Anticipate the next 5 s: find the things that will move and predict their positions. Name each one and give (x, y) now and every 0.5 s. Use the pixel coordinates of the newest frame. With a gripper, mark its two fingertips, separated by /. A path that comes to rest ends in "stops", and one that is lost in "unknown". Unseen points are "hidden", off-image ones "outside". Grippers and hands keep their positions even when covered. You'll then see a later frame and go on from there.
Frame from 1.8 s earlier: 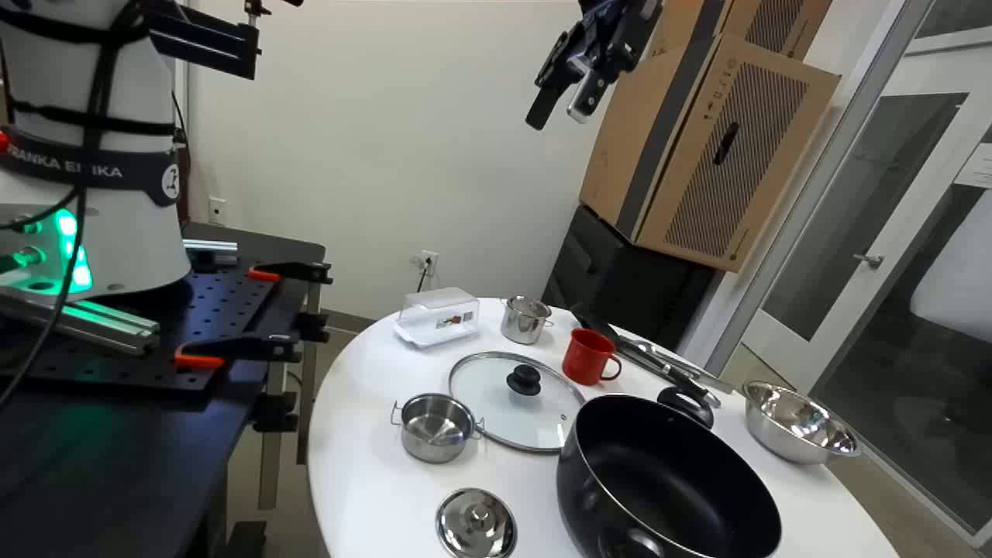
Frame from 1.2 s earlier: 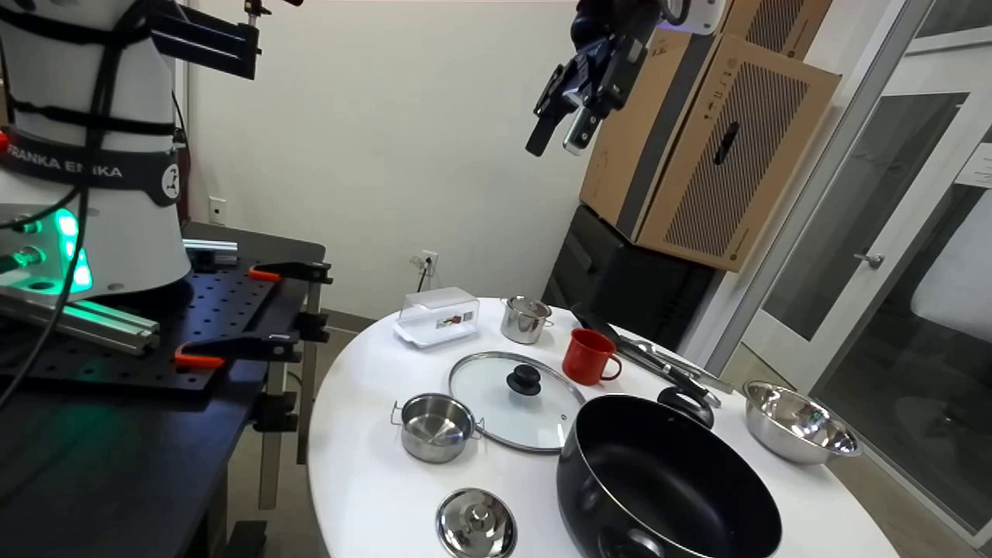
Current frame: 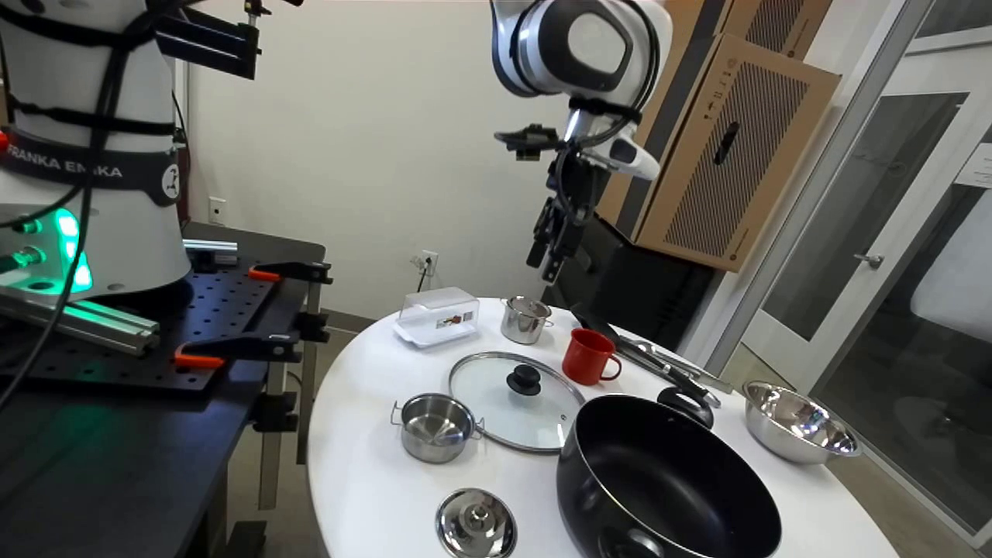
glass lid with black knob: (518, 401) (518, 401) (518, 401) (518, 401) (518, 401) (518, 401) (518, 401) (518, 401) (518, 403) (520, 389) (523, 366)
gripper: (547, 283)/(534, 267) (532, 308)/(521, 289) (549, 326)/(539, 305) (541, 364)/(533, 340) (543, 373)/(533, 349) (539, 383)/(530, 359) (534, 384)/(525, 360) (533, 389)/(526, 369) (530, 388)/(526, 375) (532, 380)/(528, 367) (537, 352)/(532, 339)

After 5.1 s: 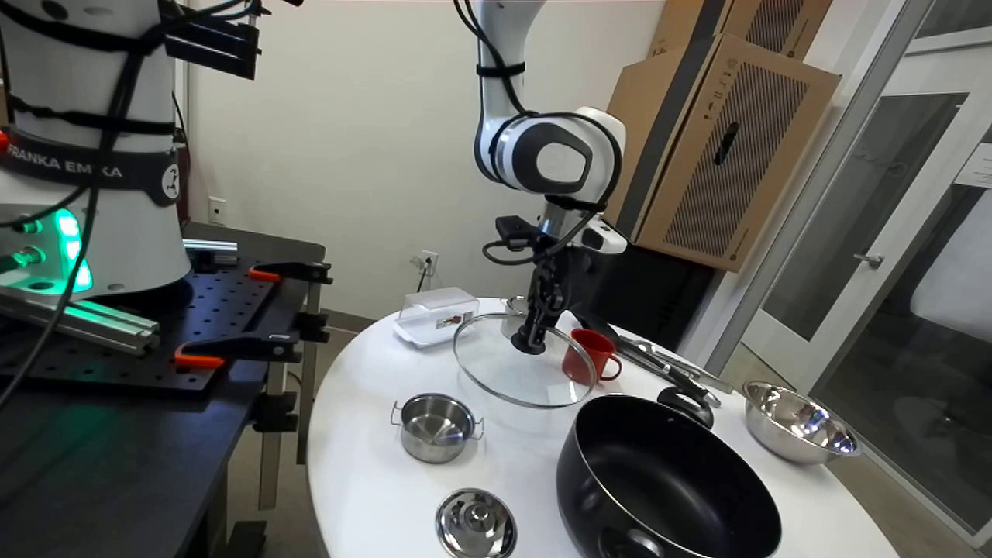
glass lid with black knob: (524, 360) (552, 345) (603, 349) (653, 412) (677, 448) (685, 454) (691, 457) (692, 460) (676, 460) stops
gripper: (536, 346)/(530, 334) (546, 327)/(541, 316) (611, 324)/(606, 312) (664, 379)/(666, 368) (686, 429)/(692, 417) (687, 427)/(694, 416) (693, 432)/(701, 420) (695, 436)/(704, 424) (674, 429)/(687, 417) stops

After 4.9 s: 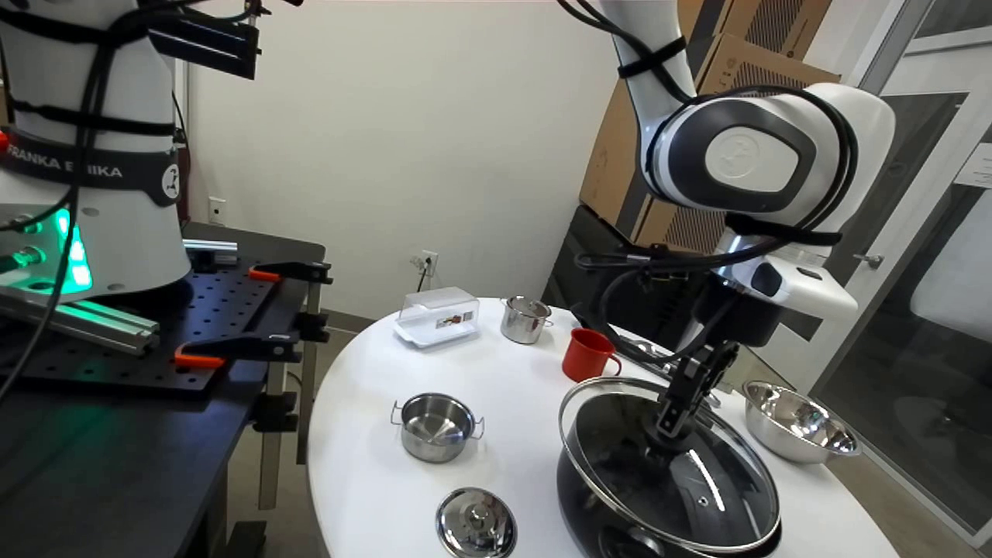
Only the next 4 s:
glass lid with black knob: (668, 463) (686, 455) (685, 458) (687, 470) stops
gripper: (666, 435)/(680, 423) (683, 426)/(695, 415) (685, 427)/(697, 417) (686, 444)/(698, 433) (687, 445)/(699, 434) (686, 446)/(698, 436) (681, 449)/(694, 438) (671, 442)/(693, 425) (681, 400)/(699, 379)

